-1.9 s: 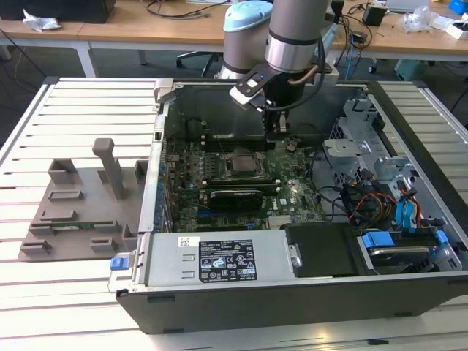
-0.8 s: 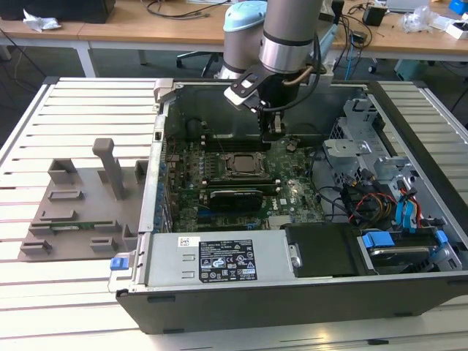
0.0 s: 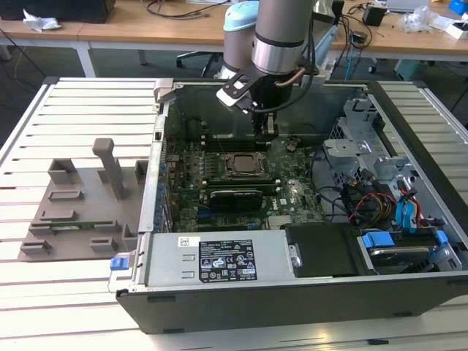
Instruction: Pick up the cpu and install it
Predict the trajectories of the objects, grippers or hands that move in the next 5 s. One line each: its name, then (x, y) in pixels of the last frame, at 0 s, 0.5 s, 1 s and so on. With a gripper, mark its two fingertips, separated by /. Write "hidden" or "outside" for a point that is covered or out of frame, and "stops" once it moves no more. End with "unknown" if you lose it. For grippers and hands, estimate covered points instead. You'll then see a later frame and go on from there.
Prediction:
gripper: (258, 150)/(258, 149) (255, 151)/(255, 151) (250, 155)/(250, 155) (243, 160)/(243, 160) (238, 162)/(238, 162) (235, 163)/(235, 163) (249, 161)/(249, 160) (258, 160)/(258, 160) (259, 154)/(259, 154) (260, 146)/(260, 145) (260, 145)/(260, 145)

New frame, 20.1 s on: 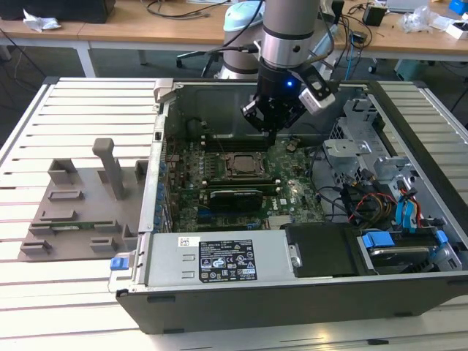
gripper: (270, 143)/(270, 143) (264, 144)/(264, 144) (264, 144)/(264, 144) (258, 144)/(258, 144) (251, 144)/(251, 144) (245, 144)/(245, 144) stops

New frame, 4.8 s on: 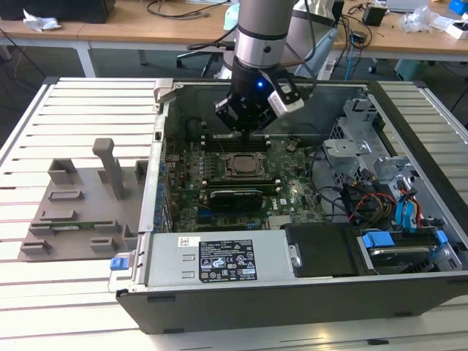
gripper: (244, 144)/(244, 144) (246, 144)/(246, 144) (242, 144)/(242, 144) (234, 144)/(234, 145) (228, 145)/(227, 145) (223, 145)/(222, 145) (219, 145)/(218, 145) (214, 145)/(213, 145) (213, 141)/(213, 141) (211, 140)/(210, 140) (210, 137)/(210, 137)

